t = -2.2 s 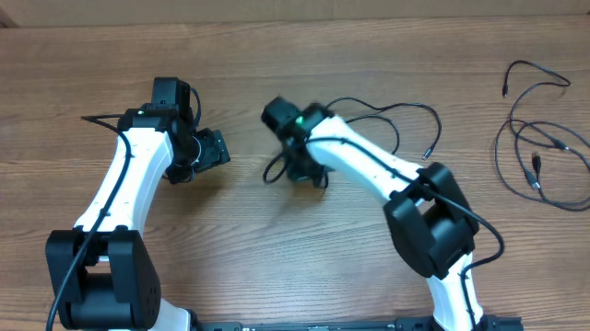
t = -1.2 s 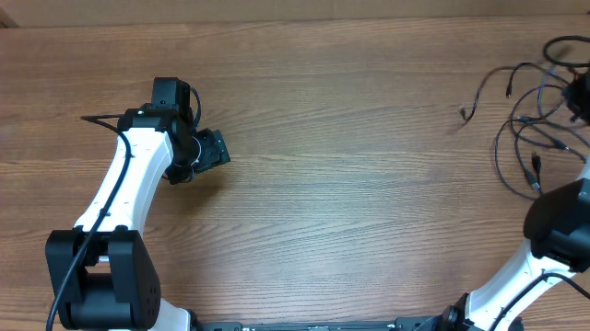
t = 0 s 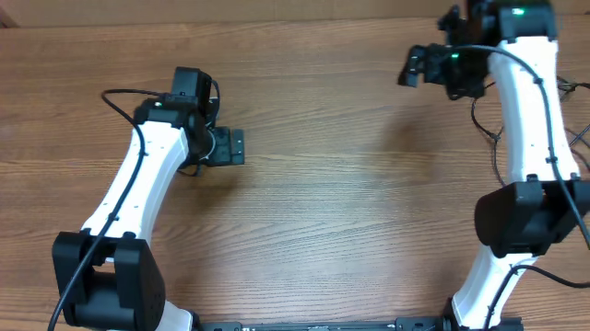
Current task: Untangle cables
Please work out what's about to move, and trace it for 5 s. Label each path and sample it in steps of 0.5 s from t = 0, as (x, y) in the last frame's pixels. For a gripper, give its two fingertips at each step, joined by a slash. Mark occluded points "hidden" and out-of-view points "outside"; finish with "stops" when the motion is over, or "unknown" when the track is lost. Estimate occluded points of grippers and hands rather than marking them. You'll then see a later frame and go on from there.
robot's left gripper: (195, 160)/(239, 156) (167, 205)/(215, 196) (162, 214)/(212, 204) (150, 214)/(202, 204) (145, 221)/(198, 211) stops
robot's right gripper: (401, 83)/(445, 90) (365, 136)/(409, 140) (371, 155)/(415, 161) (392, 163)/(439, 169) (414, 161)/(465, 168) (407, 162)/(457, 169) (422, 139)/(474, 142) (429, 168)/(479, 164) (434, 178)/(484, 172) (419, 187)/(466, 182) (417, 187)/(465, 182)

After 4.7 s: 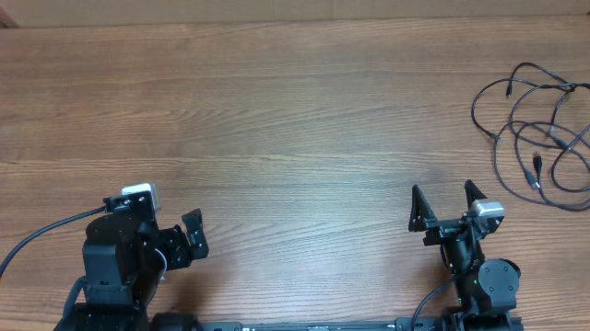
robot's left gripper: (146, 223)/(199, 213) (146, 223)/(199, 213) (146, 223)/(199, 213) (145, 226)/(198, 217) (161, 215)/(209, 211) (163, 188)/(213, 191) (169, 191)/(219, 197) stops

